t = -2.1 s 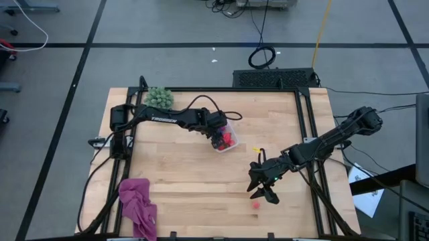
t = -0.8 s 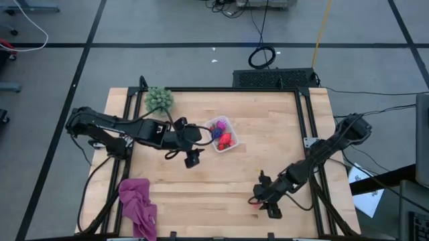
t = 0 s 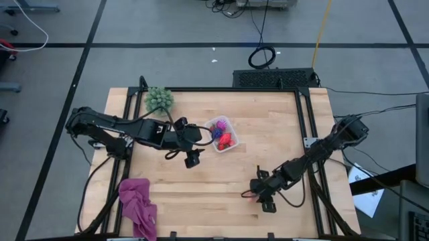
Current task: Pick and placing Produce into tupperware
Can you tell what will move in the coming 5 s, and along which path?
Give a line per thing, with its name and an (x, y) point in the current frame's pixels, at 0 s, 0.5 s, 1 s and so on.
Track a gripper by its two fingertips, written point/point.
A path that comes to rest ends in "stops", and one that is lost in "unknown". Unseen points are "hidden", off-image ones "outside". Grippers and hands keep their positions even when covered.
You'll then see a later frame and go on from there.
robot's right gripper: (257, 203)/(256, 197) (255, 197)/(254, 191) (253, 199)/(252, 192) (251, 200)/(250, 194) (251, 200)/(249, 194) (248, 201)/(246, 193) (250, 202)/(247, 193) (253, 200)/(250, 190) (252, 199)/(249, 190) (251, 204)/(248, 194) (251, 205)/(248, 195)

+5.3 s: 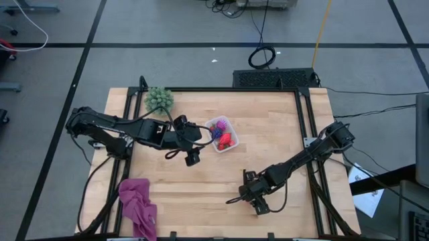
robot's left gripper: (200, 132)/(205, 146) (200, 132)/(205, 146) (200, 132)/(205, 146) (200, 132)/(205, 146) (197, 131)/(201, 144) (185, 101)/(192, 113) (175, 87)/(184, 98) stops
robot's right gripper: (250, 204)/(247, 195) (248, 204)/(245, 194) (247, 202)/(245, 195) (247, 201)/(246, 196) (242, 183)/(240, 177) (232, 156)/(230, 150) (218, 134)/(218, 129) (223, 133)/(223, 128) (222, 132)/(222, 127) (223, 132)/(223, 127) (222, 136)/(223, 131)

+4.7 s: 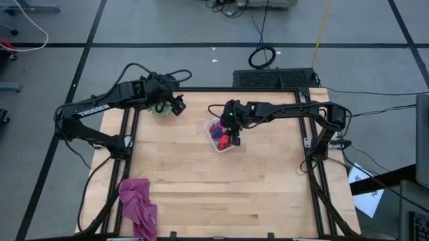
robot's left gripper: (174, 84)/(183, 95) (174, 84)/(183, 95) (174, 84)/(183, 95) (174, 84)/(183, 95) (174, 84)/(183, 95) (170, 87)/(178, 99) (150, 103)/(154, 117) (147, 120)/(147, 134) (153, 128)/(151, 141) (141, 116)/(139, 129) (155, 127)/(154, 140)
robot's right gripper: (223, 133)/(223, 128) (222, 138)/(222, 133) (220, 137)/(220, 131) (221, 135)/(221, 128) (221, 133)/(221, 126) (220, 122)/(220, 113) (253, 121)/(253, 111) (281, 140)/(279, 131) (275, 134)/(274, 126) (282, 124)/(282, 115) (280, 131)/(279, 123)

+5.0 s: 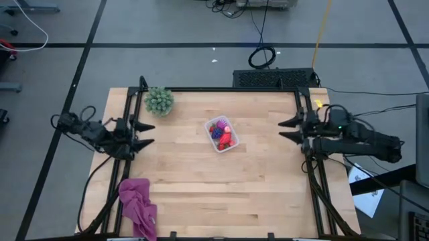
robot's left gripper: (155, 127)/(154, 140) (157, 120)/(160, 132) (164, 125)/(165, 137) (165, 129)/(166, 141) (168, 130)/(169, 141) stops
robot's right gripper: (280, 131)/(279, 123) (275, 133)/(274, 126) (271, 137)/(270, 129) (267, 137)/(267, 129) (267, 138)/(266, 131) (267, 138)/(265, 131) (272, 138)/(269, 130) (269, 142)/(267, 134) stops

